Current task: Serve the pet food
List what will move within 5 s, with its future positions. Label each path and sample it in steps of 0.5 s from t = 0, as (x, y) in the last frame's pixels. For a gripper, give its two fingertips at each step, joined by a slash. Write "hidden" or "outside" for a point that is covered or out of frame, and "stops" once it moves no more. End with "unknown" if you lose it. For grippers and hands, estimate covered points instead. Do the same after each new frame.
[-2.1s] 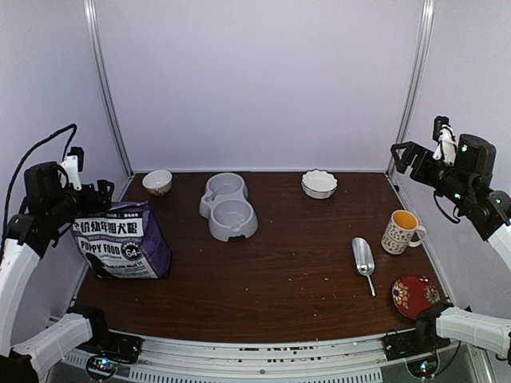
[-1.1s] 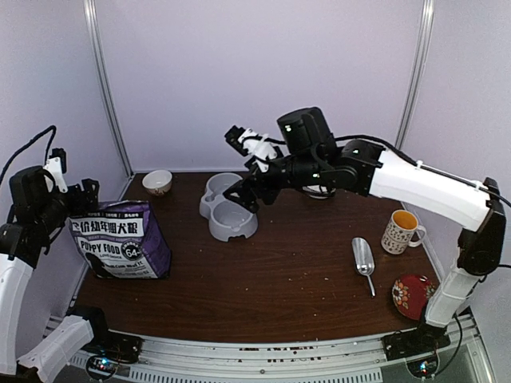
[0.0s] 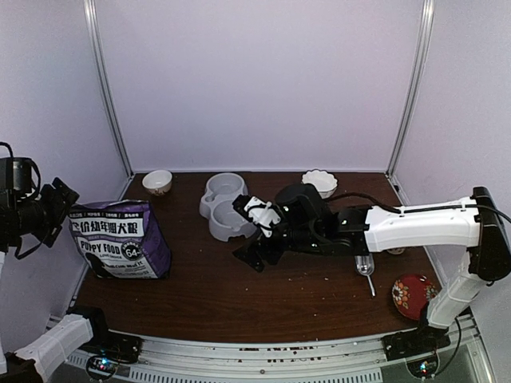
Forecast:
purple pet food bag: (122, 240) (123, 240) (125, 240) (127, 240) (130, 239) (132, 238) (137, 239) (147, 244) (156, 248) (162, 251) (162, 251)
robot's left gripper: (61, 225)/(78, 194) (84, 212)/(93, 186) (101, 197)/(101, 197) (101, 199)/(101, 199) (107, 197)/(107, 197) (108, 196)/(109, 195) (118, 197)/(119, 196) (135, 202)/(135, 201) (139, 199)/(144, 197) (116, 167)/(140, 164) (73, 173)/(105, 170)
robot's right gripper: (234, 254)/(255, 225) (239, 262)/(261, 236) (241, 265)/(262, 240) (244, 265)/(266, 240) (246, 261)/(268, 236) (248, 259)/(272, 233) (248, 260)/(271, 233) (243, 267)/(264, 239) (235, 264)/(256, 235) (217, 257)/(242, 225) (181, 283)/(209, 249)

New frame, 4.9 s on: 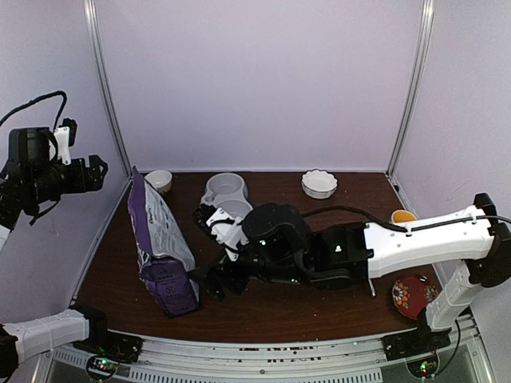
purple pet food bag: (162, 251) (162, 251) (162, 251) (164, 251) (169, 253) (181, 267) (186, 272) stops
robot's left gripper: (77, 169)/(108, 167) (67, 180)/(100, 175) (66, 179)/(98, 174) (66, 180)/(98, 175) (65, 181)/(98, 176) (66, 182)/(99, 177) (68, 182)/(100, 178) (84, 182)/(110, 180) (120, 201)/(133, 203) (132, 206)/(140, 209) (135, 208)/(143, 212)
robot's right gripper: (189, 275)/(217, 241) (147, 269)/(178, 243) (141, 263)/(157, 250) (145, 254)/(153, 248) (158, 254)/(159, 253) (193, 265)/(193, 265) (193, 291)/(211, 272) (187, 212)/(211, 195) (156, 227)/(176, 213) (158, 218)/(170, 211) (156, 212)/(168, 207)

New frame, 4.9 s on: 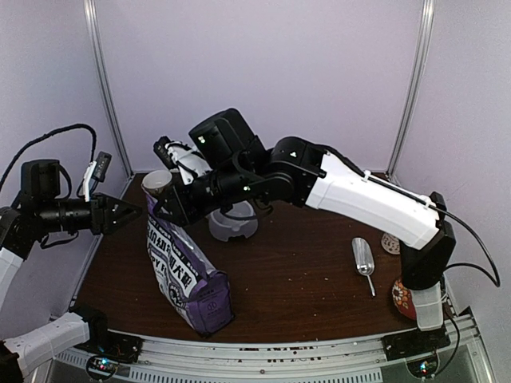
robot's left gripper: (134, 207)/(143, 211) (136, 208)/(144, 211) (136, 208)/(144, 211) (136, 210)/(144, 212) (136, 210)/(144, 212) (137, 210)/(145, 211) (142, 210)/(149, 212) (152, 210)/(159, 210) (157, 211)/(165, 211) stops
robot's right gripper: (156, 212)/(168, 206) (158, 219)/(167, 214) (156, 223)/(159, 221) (164, 216)/(169, 215) (172, 213)/(172, 213) (178, 212)/(181, 211) (181, 212)/(186, 211) (175, 216)/(185, 213) (176, 214)/(185, 212) stops

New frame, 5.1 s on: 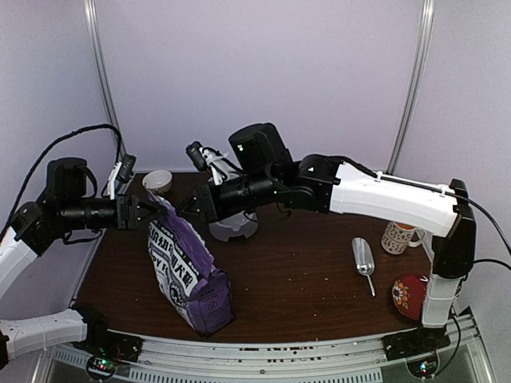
purple pet food bag: (188, 270) (188, 270) (188, 270) (188, 270) (188, 270) (188, 270) (189, 270) (192, 270) (193, 270) (193, 270) (202, 273)
robot's left gripper: (157, 211)/(165, 211) (156, 212)/(164, 212) (152, 212)/(160, 208) (154, 214)/(161, 205) (160, 211)/(168, 200) (164, 213)/(171, 202) (167, 214)/(173, 205) (170, 212)/(171, 210) (171, 213)/(171, 212) (173, 214)/(173, 214) (185, 218)/(185, 218)
robot's right gripper: (178, 211)/(186, 209) (182, 209)/(182, 209) (183, 212)/(183, 212) (184, 213)/(184, 213) (184, 214)/(185, 214) (184, 215)/(184, 215) (181, 215)/(181, 215) (181, 218)/(181, 218) (184, 219)/(184, 219) (183, 222)/(195, 217) (203, 202)/(221, 195)

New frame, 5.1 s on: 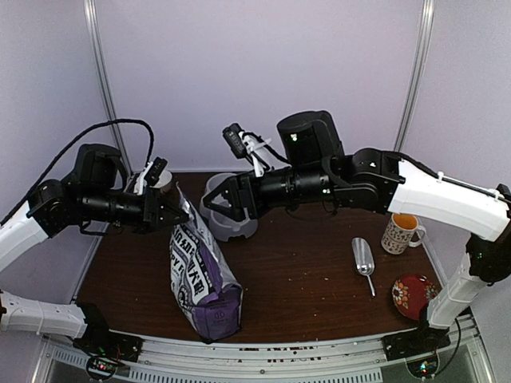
robot's left gripper: (187, 219)/(188, 219) (191, 220)/(191, 220) (190, 219)/(190, 219) (189, 219)/(189, 219) (187, 219)/(188, 219) (185, 219)/(186, 219) (185, 219)/(185, 219) (181, 216)/(184, 216) (182, 209)/(189, 207) (192, 214)/(197, 212) (198, 212)/(199, 211)
robot's right gripper: (205, 203)/(223, 195) (208, 213)/(227, 205) (188, 228)/(207, 219) (187, 230)/(196, 226) (186, 228)/(192, 225) (183, 226)/(193, 224) (186, 224)/(191, 224) (198, 219)/(198, 219) (203, 216)/(203, 216) stops

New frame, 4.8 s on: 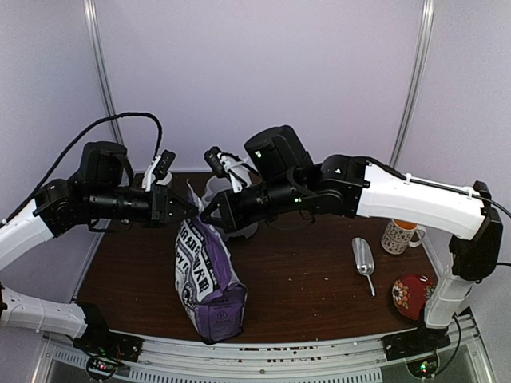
robot's left gripper: (196, 213)/(198, 212) (200, 212)/(200, 212) (195, 214)/(195, 214) (190, 212)/(194, 211) (191, 211)/(195, 210) (191, 211)/(195, 210) (191, 211)/(195, 210) (190, 211)/(195, 210) (183, 217)/(190, 215) (186, 219)/(195, 217) (193, 221)/(203, 219)
robot's right gripper: (203, 217)/(203, 217) (207, 217)/(207, 217) (223, 211)/(223, 211) (215, 216)/(224, 213) (211, 219)/(224, 214) (208, 229)/(218, 224) (204, 227)/(214, 223) (207, 225)/(210, 224) (207, 225)/(208, 224) (203, 227)/(203, 227) (202, 231)/(202, 231)

